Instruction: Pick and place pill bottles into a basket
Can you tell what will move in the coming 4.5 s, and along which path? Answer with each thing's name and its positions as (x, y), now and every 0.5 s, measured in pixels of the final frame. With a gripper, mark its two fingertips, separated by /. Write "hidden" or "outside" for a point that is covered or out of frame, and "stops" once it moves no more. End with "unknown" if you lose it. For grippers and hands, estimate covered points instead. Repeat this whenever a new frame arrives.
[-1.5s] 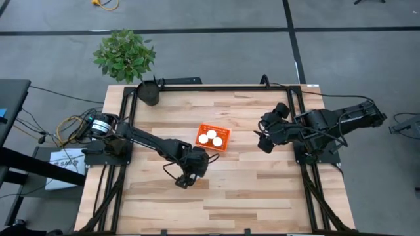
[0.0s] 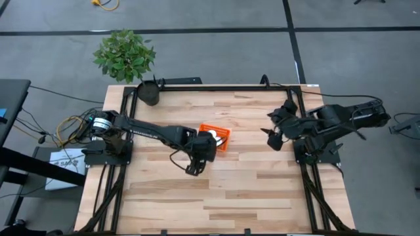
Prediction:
pill bottle with white cap: hidden hidden (220, 123) (222, 128) (223, 133) (223, 136) stops
robot's left gripper: (208, 155)/(205, 164) (220, 129)/(219, 139) (221, 117)/(220, 126) (224, 124)/(223, 133) (225, 131)/(223, 139) (225, 131)/(223, 140) (225, 128)/(222, 138) (213, 94)/(214, 107) (190, 105)/(191, 118) (188, 133)/(189, 144)
robot's right gripper: (260, 129)/(266, 116) (266, 123)/(272, 110) (266, 116)/(272, 104) (261, 110)/(269, 98) (258, 111)/(264, 99) (256, 112)/(263, 100) (257, 112)/(263, 99) (267, 100)/(274, 88) (272, 107)/(278, 97) (261, 128)/(263, 116)

